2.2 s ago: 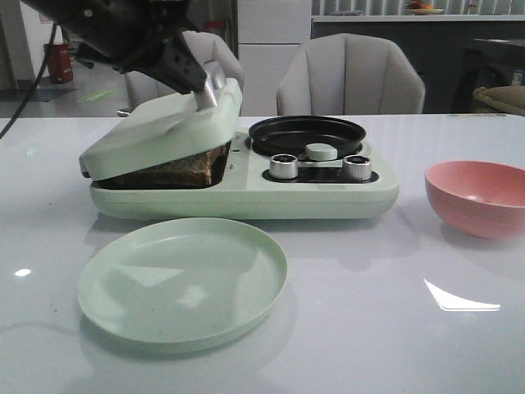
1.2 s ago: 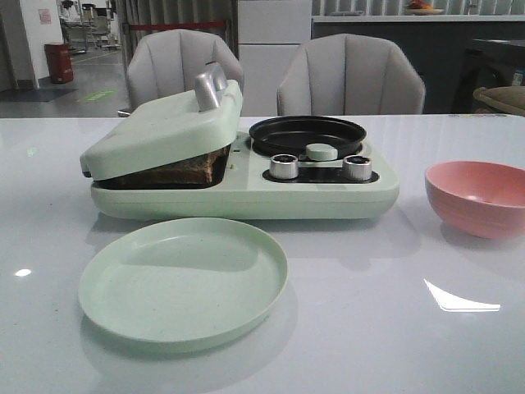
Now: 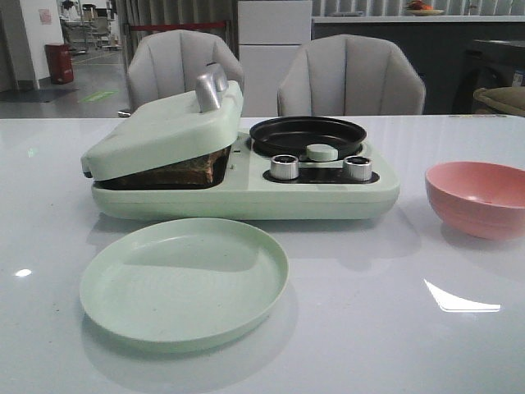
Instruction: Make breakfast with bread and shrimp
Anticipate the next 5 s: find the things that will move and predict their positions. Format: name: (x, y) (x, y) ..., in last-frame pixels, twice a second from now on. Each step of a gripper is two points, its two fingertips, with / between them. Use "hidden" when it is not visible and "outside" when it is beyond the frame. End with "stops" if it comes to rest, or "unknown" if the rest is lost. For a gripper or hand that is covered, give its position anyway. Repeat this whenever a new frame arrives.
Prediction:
pink bowl: (482, 199) (482, 199) (482, 199) (482, 199) (482, 199) (482, 199) (482, 199) (481, 199) (473, 195) (442, 142) (401, 90)
robot's right gripper: outside outside outside outside outside outside outside (510, 170)/outside (516, 201)/outside (515, 192)/outside (425, 85)/(438, 86)

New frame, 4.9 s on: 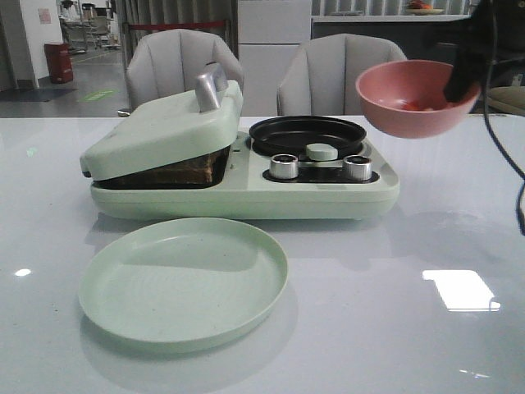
pink bowl: (418, 98) (334, 56) (324, 63) (306, 46) (301, 71) (309, 78) (351, 69) (402, 55) (429, 98) (451, 156) (469, 203)
shrimp: (417, 109) (327, 79) (321, 93) (309, 77) (307, 108) (320, 140) (323, 147) stops
robot's right gripper: (448, 99)/(462, 101) (362, 53)/(375, 54) (351, 56)/(363, 56) (334, 28)/(346, 24) (326, 44)/(337, 36) (335, 59)/(345, 49) (402, 4)/(416, 3) (431, 53)/(444, 56) (486, 109)/(500, 114) (500, 181)/(515, 184) (502, 192)/outside

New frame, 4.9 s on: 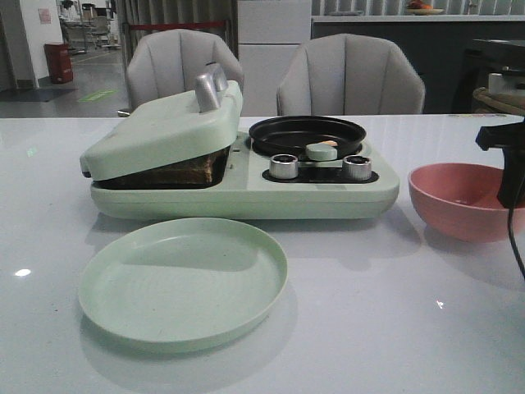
robot's right gripper: (503, 202)/outside (510, 63)/outside outside outside outside outside stops

